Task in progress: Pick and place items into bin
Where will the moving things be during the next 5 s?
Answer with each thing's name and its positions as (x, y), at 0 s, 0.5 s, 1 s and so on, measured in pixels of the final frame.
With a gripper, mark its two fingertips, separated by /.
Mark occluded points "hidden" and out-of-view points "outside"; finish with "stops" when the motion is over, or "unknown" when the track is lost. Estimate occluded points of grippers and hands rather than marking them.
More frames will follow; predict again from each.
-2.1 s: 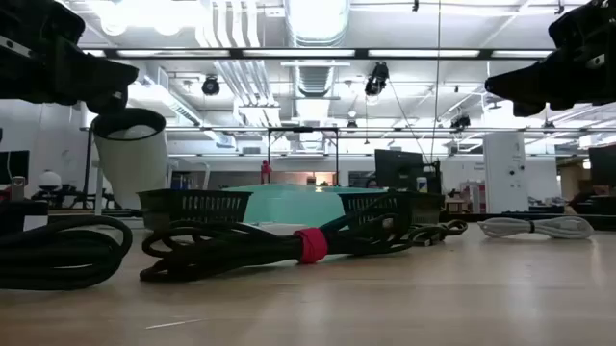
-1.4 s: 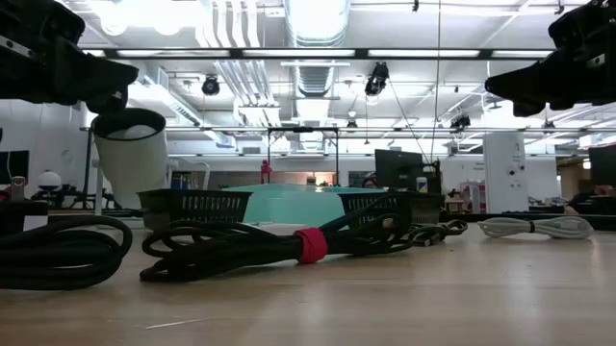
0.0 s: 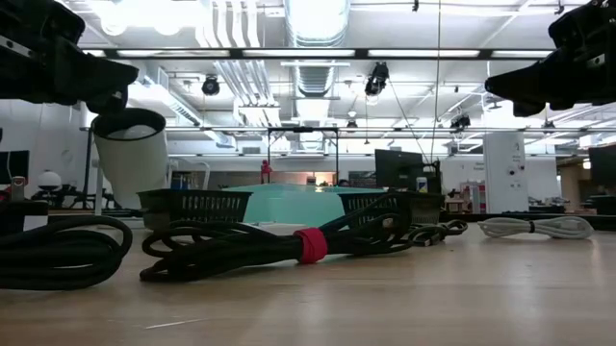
robot's left gripper: (135, 87)/(135, 87) (135, 86)/(135, 86) (135, 86)/(135, 86) (135, 87)/(135, 87) (135, 87)/(135, 87) (135, 86)/(135, 86) (135, 86)/(135, 86) (137, 75)/(137, 75) (141, 29)/(141, 29) (166, 63)/(159, 61) (178, 75)/(170, 69)
robot's right gripper: (486, 85)/(483, 87) (486, 86)/(483, 87) (486, 86)/(483, 87) (486, 86)/(483, 87) (486, 86)/(483, 87) (486, 86)/(483, 87) (486, 86)/(483, 87) (485, 63)/(483, 64) (477, 62)/(475, 66) (464, 60)/(459, 67) (480, 98)/(474, 102)

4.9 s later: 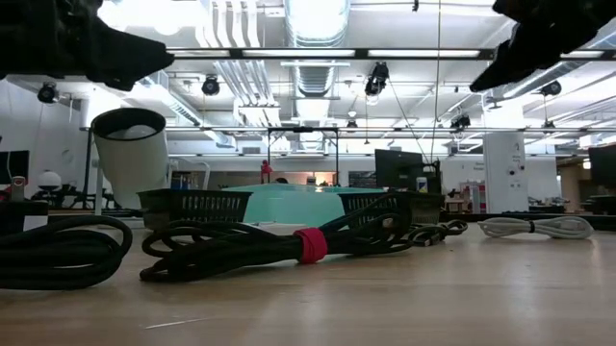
white coiled cable: (536, 228) (538, 227) (539, 227) (541, 226) (541, 226) (540, 225) (535, 220) (530, 215) (491, 190) (424, 131) (363, 114)
robot's left gripper: (177, 72)/(168, 66) (181, 65)/(173, 59) (185, 61)/(177, 55) (189, 65)/(182, 60) (191, 70)/(184, 66) stops
robot's right gripper: (477, 88)/(471, 93) (483, 138)/(475, 138) (506, 203)/(494, 197) (525, 227)/(511, 220) (526, 225)/(512, 219) (536, 238)/(521, 231) (537, 239)/(530, 237) (533, 236)/(532, 236) (484, 198)/(482, 198) (417, 139)/(415, 139) (354, 119)/(354, 119)

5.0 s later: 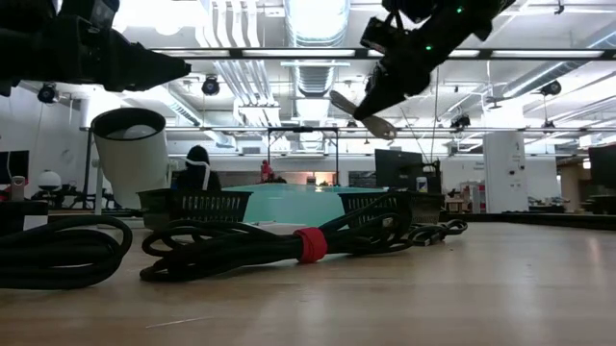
white coiled cable: (363, 114) (347, 132) (332, 150) (322, 161) hidden hidden hidden hidden hidden hidden hidden
robot's right gripper: (354, 119)/(354, 119) (341, 103)/(342, 104) (320, 142)/(321, 142) (318, 168)/(319, 168) (328, 173)/(330, 174) (332, 171)/(337, 172) (348, 120)/(346, 124) (413, 116)/(400, 122) (450, 186)/(434, 188) (454, 223)/(437, 222) (450, 246)/(435, 244)

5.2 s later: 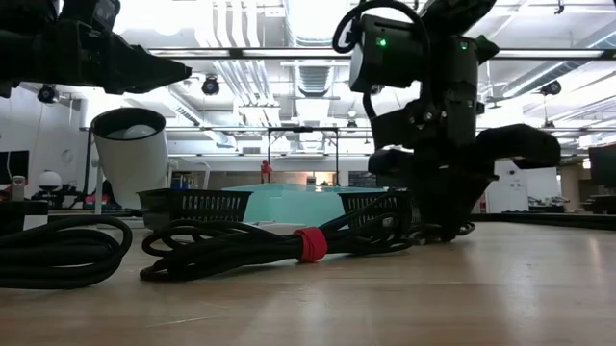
small black cable bundle: (438, 232) (420, 210) (360, 167) (336, 151) (339, 157) (343, 162) hidden hidden hidden hidden hidden
robot's right gripper: (444, 242)/(434, 240) (424, 216)/(423, 216) (354, 168)/(354, 168) (332, 153)/(332, 153) (334, 161)/(334, 162) (334, 163)/(335, 163) (327, 158)/(332, 162) (322, 146)/(322, 153) (362, 132)/(339, 137) (386, 194)/(346, 195) (396, 238)/(361, 235)

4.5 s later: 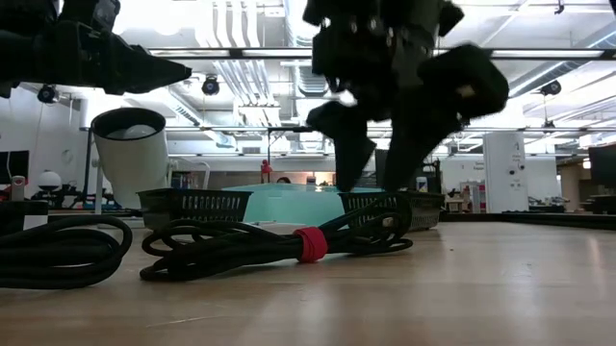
black cable with red strap: (279, 244) (290, 244) (301, 244) (324, 165) (324, 127) (325, 152) (328, 186) hidden hidden hidden hidden
robot's left gripper: (192, 73)/(185, 72) (192, 74)/(185, 73) (192, 75)/(185, 74) (192, 75)/(185, 74) (193, 75)/(186, 74) (193, 76)/(186, 75) (193, 76)/(186, 75) (193, 76)/(186, 76) (192, 77)/(185, 76) (193, 78)/(185, 77) (199, 87)/(192, 87)
robot's right gripper: (386, 194)/(346, 195) (396, 238)/(361, 235) (403, 238)/(397, 238) (411, 175)/(410, 175) (363, 120)/(363, 120) (367, 171)/(367, 171) (369, 177)/(369, 178) (363, 162)/(366, 165) (365, 110)/(364, 115) (421, 43)/(417, 49) (467, 39)/(462, 43)

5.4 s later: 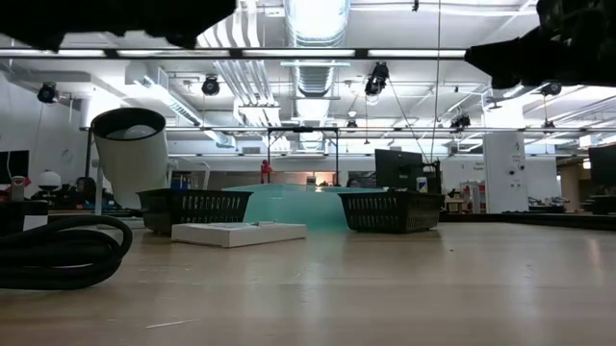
thick black power cord: (34, 254) (34, 254) (34, 254) (34, 254) (34, 254) (50, 204) (287, 95) (295, 139) (304, 176) (306, 195) (296, 199)
robot's left gripper: (240, 5)/outside (280, 29)/outside (189, 93)/(210, 40) (61, 222)/(65, 206) (45, 251)/(35, 244) (63, 211)/(61, 210) (312, 85)/(312, 85) (308, 133)/(308, 133) (302, 144)/(305, 145) (310, 122)/(316, 118) (243, 93)/(256, 73)
robot's right gripper: (466, 54)/(462, 57) (466, 77)/(461, 80) (471, 104)/(466, 106) (471, 104)/(467, 107) (472, 106)/(467, 109) (471, 106)/(467, 108) (471, 108)/(468, 110) (470, 103)/(467, 105) (468, 87)/(464, 89) (467, 74)/(463, 75) (466, 70)/(462, 71)

